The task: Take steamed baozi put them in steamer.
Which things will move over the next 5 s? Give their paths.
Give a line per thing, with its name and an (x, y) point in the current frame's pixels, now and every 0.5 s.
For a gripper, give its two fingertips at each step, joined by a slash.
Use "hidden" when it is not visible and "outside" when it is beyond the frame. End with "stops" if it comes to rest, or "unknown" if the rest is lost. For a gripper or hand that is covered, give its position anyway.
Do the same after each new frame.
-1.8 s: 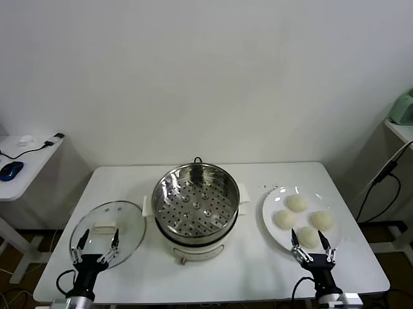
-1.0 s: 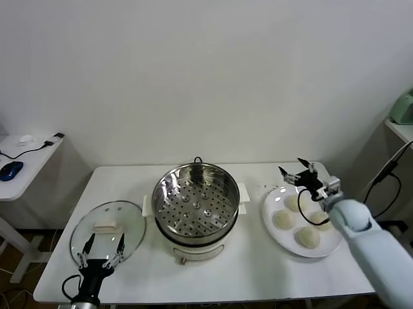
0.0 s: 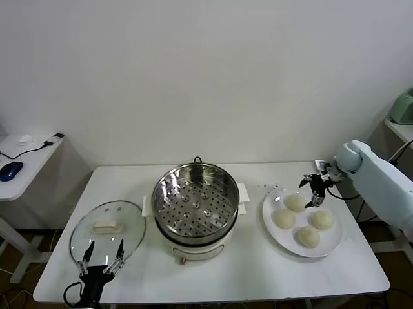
white baozi: (296, 203) (295, 203) (293, 201) (279, 183) (240, 168) (203, 176) (196, 188) stops
robot's left gripper: (93, 243)/(121, 241) (92, 248)/(120, 245) (91, 250)/(119, 247) (91, 249)/(119, 246) (90, 248)/(119, 245) (90, 249)/(118, 246) (88, 249)/(117, 246) (86, 249)/(115, 245) (88, 248)/(117, 245) (92, 250)/(121, 247) (91, 252)/(120, 248)
robot's right gripper: (300, 189)/(305, 209) (297, 193)/(302, 212) (296, 196)/(300, 211) (280, 174)/(286, 188) (216, 157)/(230, 167) (191, 176)/(206, 180) (191, 188)/(206, 189) (187, 187)/(209, 189) (217, 158)/(236, 173) (275, 181)/(286, 201) (281, 203)/(289, 224)

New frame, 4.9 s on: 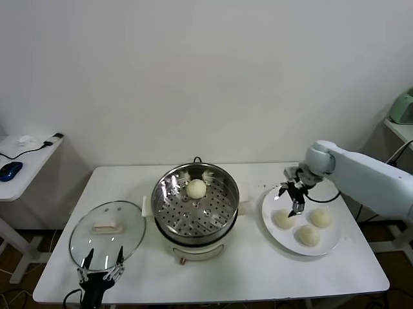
white baozi: (285, 219) (284, 218) (273, 204) (248, 170) (195, 183) (173, 203) (170, 210) stops
robot's right gripper: (281, 201)/(289, 222) (282, 209)/(288, 230) (282, 206)/(287, 219) (233, 163)/(239, 176) (185, 184)/(192, 197) (171, 203)/(178, 216) (172, 194)/(184, 216) (246, 171)/(258, 193) (296, 203)/(307, 226) (306, 221)/(316, 244) (307, 229)/(313, 244)

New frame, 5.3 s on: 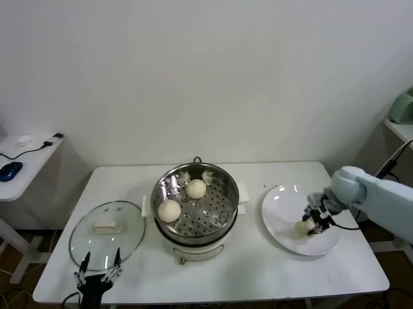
white baozi: (305, 229) (245, 170) (211, 198) (198, 217) (197, 223) stops
white baozi: (321, 218) (321, 218) (321, 218) (321, 218) (321, 218) (321, 218) (321, 218) (321, 218) (320, 218) (310, 207) (272, 174)
robot's left gripper: (88, 254)/(118, 249) (93, 252)/(122, 248) (91, 251)/(120, 247) (90, 253)/(119, 248) (88, 253)/(118, 248) (88, 251)/(118, 246) (91, 252)/(120, 247) (91, 253)/(120, 248) (89, 253)/(118, 248) (88, 249)/(117, 245) (91, 245)/(119, 240)
robot's right gripper: (299, 216)/(305, 229) (231, 165)/(242, 176) (194, 200)/(211, 204) (190, 220)/(208, 218) (185, 225)/(211, 221) (209, 165)/(231, 180) (299, 172)/(308, 194) (321, 201)/(327, 223) (319, 207)/(324, 227) (315, 203)/(319, 216) (259, 161)/(265, 175)

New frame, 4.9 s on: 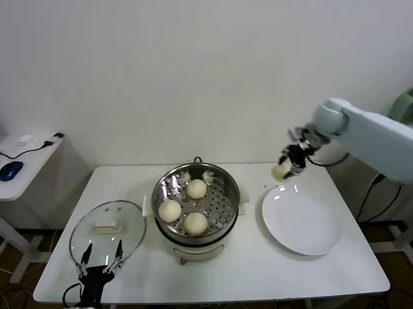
white baozi: (281, 172) (238, 181) (220, 191) (219, 199) stops
robot's left gripper: (90, 245)/(119, 241) (89, 245)/(118, 240) (86, 246)/(115, 241) (84, 246)/(113, 241) (83, 244)/(113, 239) (82, 235)/(112, 232) (73, 225)/(104, 226) (75, 223)/(98, 231) (92, 222)/(105, 234) (96, 217)/(105, 230) (98, 211)/(107, 224)
robot's right gripper: (273, 164)/(279, 178) (224, 172)/(232, 186) (216, 186)/(225, 200) (216, 189)/(228, 206) (211, 188)/(224, 208) (183, 144)/(182, 171) (263, 123)/(239, 133) (300, 185)/(275, 185) (311, 212)/(285, 211) (313, 221)/(287, 218) (315, 224)/(288, 221)

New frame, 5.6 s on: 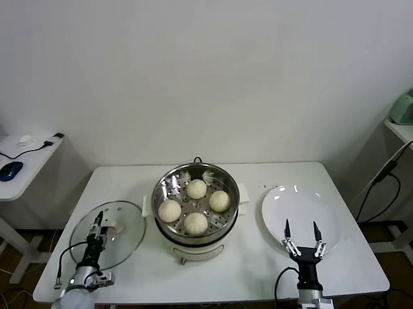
glass lid with white handle: (108, 235) (106, 235) (85, 213) (113, 179) (163, 180) (186, 195) (194, 199) stops
robot's left gripper: (101, 213)/(106, 221) (102, 216)/(103, 218) (79, 195)/(80, 196) (94, 150)/(96, 151) (165, 159)/(166, 161) (184, 172)/(185, 173) (191, 174)/(192, 176) (193, 175)/(194, 176) (194, 177)/(194, 179) (194, 178)/(194, 181) (193, 176)/(195, 190)
robot's right gripper: (317, 224)/(290, 221) (318, 223)/(291, 219) (315, 221)/(288, 217) (323, 216)/(295, 212) (332, 217)/(305, 212) (339, 221)/(312, 215) (338, 223)/(310, 218) (336, 223)/(309, 218) (335, 223)/(307, 217) (335, 223)/(307, 217) (332, 216)/(305, 211)

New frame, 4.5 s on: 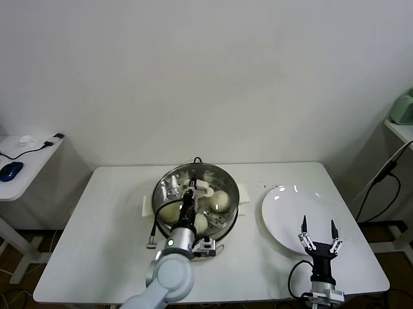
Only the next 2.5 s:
robot's left gripper: (194, 178)/(194, 181) (193, 176)/(195, 190) (174, 162)/(188, 182) (117, 164)/(147, 172) (96, 195)/(124, 194) (95, 206)/(122, 204)
robot's right gripper: (335, 223)/(307, 217) (332, 216)/(305, 211) (326, 200)/(299, 196) (314, 189)/(289, 186) (314, 193)/(289, 191) (314, 201)/(289, 199)

